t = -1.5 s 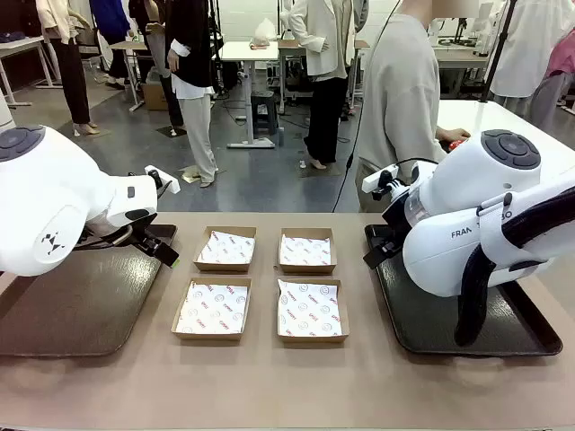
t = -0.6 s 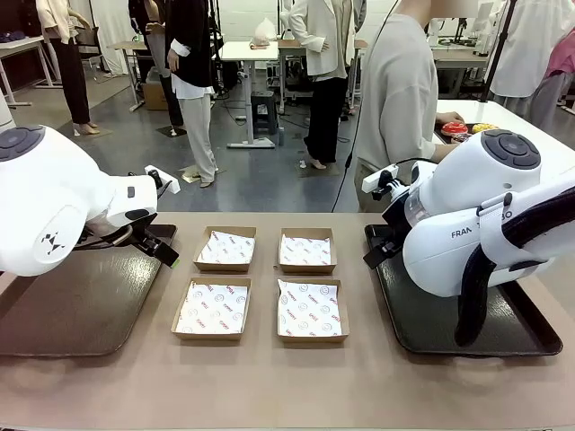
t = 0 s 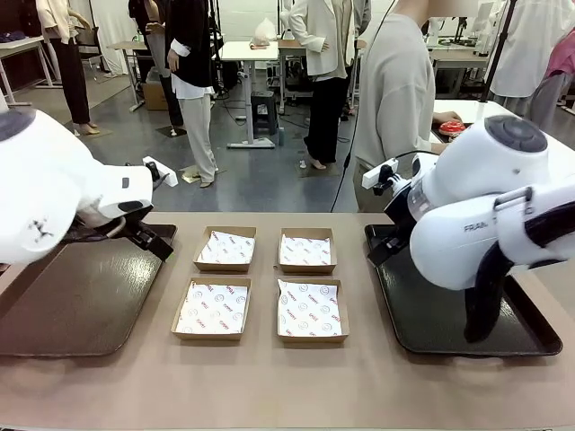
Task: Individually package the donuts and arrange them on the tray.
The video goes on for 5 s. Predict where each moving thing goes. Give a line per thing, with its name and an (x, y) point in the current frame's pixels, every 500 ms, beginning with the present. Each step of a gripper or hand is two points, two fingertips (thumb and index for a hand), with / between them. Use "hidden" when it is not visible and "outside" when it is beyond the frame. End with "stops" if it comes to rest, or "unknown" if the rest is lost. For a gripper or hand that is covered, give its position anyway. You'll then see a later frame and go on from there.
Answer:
small black serving tray: (471, 137) (460, 144) (450, 150) (422, 153) (373, 155) (334, 159) (297, 163) (263, 168) (258, 180) stops
chocolate donut with colorful sprinkles: hidden hidden (447, 157) (419, 157) (361, 158) (315, 159) (273, 161) (235, 164) (231, 181) (232, 183) (232, 188)
yellow frosted donut: hidden hidden (473, 149) (448, 151) (395, 155) (352, 161) (310, 167) (275, 174) (280, 184) stops
red frosted donut: (452, 129) (448, 132) (444, 135) (422, 137) (380, 141) (349, 147) (322, 153) (297, 159) (288, 164) (283, 163) (282, 167)
dark donut with pink and white sprinkles: hidden hidden (418, 141) (394, 141) (346, 142) (315, 144) (287, 146) (261, 148) (243, 159) (237, 162) (235, 166)
hand on the left: outside outside (411, 153)/(407, 163) (383, 152)/(378, 160) (326, 149)/(320, 157) (287, 149)/(281, 154) (252, 148)/(246, 151) (220, 150)/(213, 151) (199, 167)/(190, 170) (195, 171)/(186, 177) (194, 177)/(185, 182)
hand on the right: (448, 120)/(462, 120) (459, 127)/(471, 128) (469, 134)/(480, 135) (454, 139)/(464, 141) (413, 148)/(422, 152) (378, 158)/(386, 164) (345, 168)/(351, 176) (319, 178)/(323, 187) (323, 181)/(331, 189) stops
robot's left gripper: (171, 260)/(142, 240) (123, 262)/(98, 236) (109, 267)/(85, 241) (93, 217)/(81, 222) (25, 169)/(42, 209) outside outside stops
robot's right gripper: (401, 240)/(371, 262) (454, 246)/(422, 270) (470, 254)/(437, 277) (469, 247)/(460, 234) (541, 199)/outside (563, 233)/outside (560, 261)/outside stops

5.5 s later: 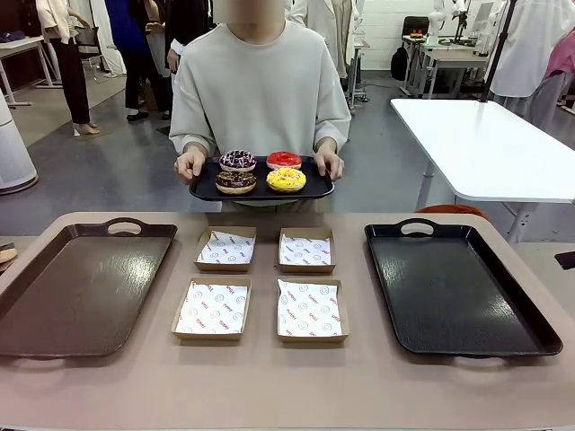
small black serving tray: (261, 179) (269, 174) (276, 173) (278, 171) (280, 169) stops
chocolate donut with colorful sprinkles: (235, 182) (243, 177) (250, 175) (252, 173) (255, 170) stops
yellow frosted donut: (286, 180) (293, 176) (299, 175) (301, 174) (303, 171) stops
red frosted donut: (284, 161) (293, 159) (299, 158) (301, 156) (303, 154) stops
dark donut with pink and white sprinkles: (237, 161) (247, 157) (253, 156) (256, 154) (258, 152) stops
hand on the left: (197, 172)/(189, 178) (206, 167)/(198, 172) (213, 165)/(205, 171) (216, 163)/(208, 168) (218, 161)/(211, 166) (221, 159)/(213, 164) stops
hand on the right: (323, 173)/(333, 179) (331, 171)/(341, 177) (337, 171)/(347, 177) (338, 169)/(348, 175) (340, 167)/(350, 173) (340, 166)/(350, 171) (341, 165)/(351, 170) stops
robot's left gripper: outside outside outside outside (49, 183)/(25, 216) (119, 218)/(77, 233) (175, 266)/(131, 269) (201, 280)/(158, 282) (207, 293)/(165, 293) stops

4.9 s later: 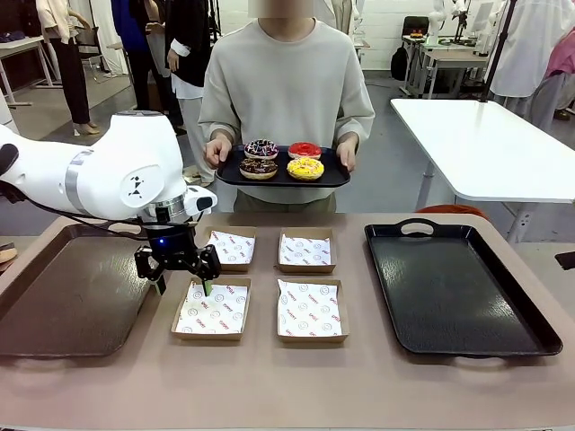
paper-lined cardboard box: (212, 309) (212, 309) (212, 309) (213, 308) (216, 296) (218, 251) (217, 223) (216, 196) stops
chocolate donut with colorful sprinkles: (259, 168) (259, 168) (259, 168) (259, 168) (259, 168) (259, 168) (259, 168) (259, 168) (258, 141) (238, 173) (221, 195)
hand on the left: (223, 158)/(216, 163) (223, 158)/(216, 163) (223, 158)/(216, 163) (223, 158)/(216, 163) (223, 158)/(215, 163) (226, 158)/(220, 164) (246, 160)/(249, 167) (267, 162)/(278, 171) (263, 137)/(279, 141) (252, 166)/(266, 172) (234, 177)/(242, 194)
robot's left gripper: (208, 294)/(165, 293) (199, 305)/(172, 304) (199, 306)/(176, 305) (190, 305)/(187, 305) (190, 297)/(189, 297) (188, 238)/(188, 239) (185, 194)/(184, 194) (188, 188)/(187, 188) stops

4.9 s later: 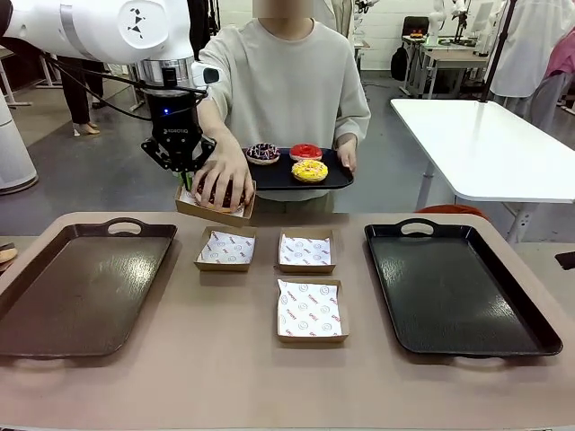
paper-lined cardboard box: (216, 198) (216, 199) (216, 199) (205, 188) (164, 197) (116, 227) (109, 259) (108, 265) (107, 271) (105, 281) (103, 292)
small black serving tray: (286, 169) (286, 169) (282, 172) (275, 174) (276, 173) (280, 170) (285, 168) stops
chocolate donut with colorful sprinkles: (220, 194) (223, 197) (225, 198) (215, 188) (175, 197) (128, 228) (121, 261) (121, 267) (121, 272) (119, 282) (116, 293)
yellow frosted donut: (309, 171) (310, 171) (305, 174) (297, 176) (298, 175) (304, 172) (308, 169) stops
hand on the left: (237, 183)/(247, 201) (224, 152)/(221, 166) (218, 154)/(210, 161) (216, 160)/(207, 166) (216, 159)/(207, 165) (220, 160)/(211, 167) (225, 159)/(217, 165) stops
hand on the right: (345, 165)/(352, 171) (347, 167)/(354, 173) (343, 170)/(351, 176) (337, 173)/(344, 179) (338, 172)/(346, 178) (344, 167)/(351, 174) (345, 160)/(354, 168) stops
robot's left gripper: (188, 188)/(187, 188) (188, 189)/(187, 188) (188, 189)/(187, 189) (186, 188)/(185, 188) (117, 169)/(116, 169) (87, 221)/(87, 221) (82, 259)/(82, 259) (82, 266)/(81, 266) (82, 266)/(81, 266) (78, 272)/(77, 272) (78, 288)/(77, 288)
robot's right gripper: (560, 261)/outside (560, 261)/outside (560, 261)/outside (556, 260)/(570, 207) (490, 222)/(465, 180) (413, 221)/(367, 198) (383, 246)/(336, 230) (390, 251)/(342, 235) (388, 254)/(341, 237) (383, 263)/(335, 256) (371, 283)/(325, 280)

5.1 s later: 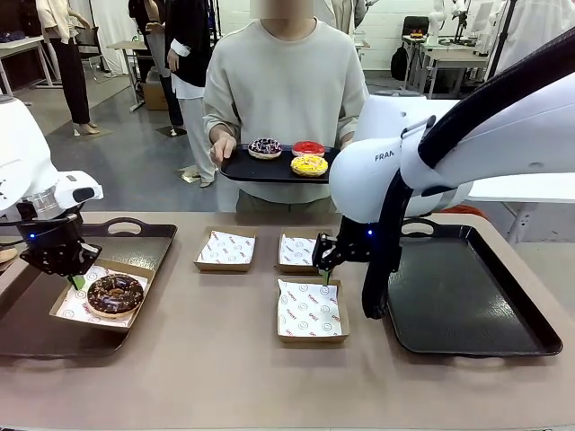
paper-lined cardboard box: (102, 295) (102, 295) (98, 299) (93, 304) (88, 308) (87, 311) (86, 314) stops
paper-lined cardboard box: (312, 311) (312, 311) (312, 311) (312, 311) (312, 311) (311, 311) (311, 311) (310, 311) (315, 285) (320, 252) (327, 215)
chocolate donut with colorful sprinkles: (115, 295) (114, 296) (110, 300) (105, 304) (101, 309) (99, 312) (98, 314) stops
robot's left gripper: (78, 287)/(78, 287) (77, 288)/(77, 288) (65, 290)/(65, 290) (61, 295)/(60, 295) (61, 297)/(61, 297) (62, 300)/(61, 300) (80, 298)/(43, 296) (83, 297)/(39, 295) (90, 291)/(44, 292) (70, 236)/(44, 261) outside
robot's right gripper: (371, 287)/(325, 283) (364, 304)/(318, 302) (364, 304)/(319, 302) (363, 307)/(318, 305) (364, 311)/(319, 308) (366, 316)/(322, 313) (358, 320)/(327, 318) (345, 319)/(337, 318) (338, 310)/(337, 310) (351, 260)/(350, 260) (373, 212)/(373, 212)

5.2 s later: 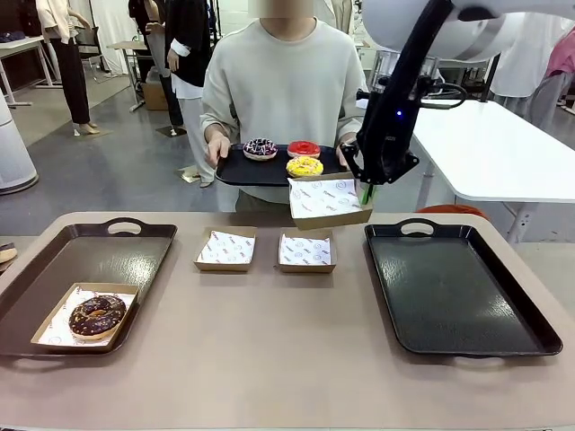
paper-lined cardboard box: (330, 200) (325, 202) (324, 199) (324, 199) (324, 199) (324, 199) (324, 201) (324, 201) (342, 209) (387, 230) (431, 250)
small black serving tray: (282, 165) (281, 164) (279, 164) (280, 165) (281, 166) (282, 167) (281, 169) (274, 171) (270, 173) stops
yellow frosted donut: (305, 167) (303, 166) (302, 166) (301, 160) (299, 144) (316, 180) (317, 199) (316, 199) (334, 207) (377, 228) (421, 248)
red frosted donut: (304, 150) (303, 149) (303, 149) (303, 150) (303, 152) (304, 152) (302, 153) (297, 156) stops
dark donut with pink and white sprinkles: (260, 149) (259, 148) (258, 149) (259, 149) (259, 150) (257, 152) (257, 154) (254, 156) (249, 158) stops
hand on the left: (224, 155)/(215, 163) (241, 143)/(247, 139) (302, 156)/(316, 159) (307, 156)/(321, 161) (305, 140)/(321, 141) (323, 168)/(338, 176) (303, 171)/(317, 178) (245, 158)/(249, 158) (211, 165)/(203, 172) stops
robot's left gripper: outside outside outside outside outside outside outside outside outside (12, 194)/(6, 231) (106, 181)/(76, 205)
robot's right gripper: (366, 204)/(365, 204) (357, 204)/(357, 204) (358, 201)/(357, 201) (358, 201)/(357, 201) (358, 201)/(357, 201) (358, 201)/(357, 201) (358, 201)/(357, 201) (358, 201)/(357, 201) (358, 201)/(357, 201) (409, 200)/(408, 200) (474, 243)/(473, 243)

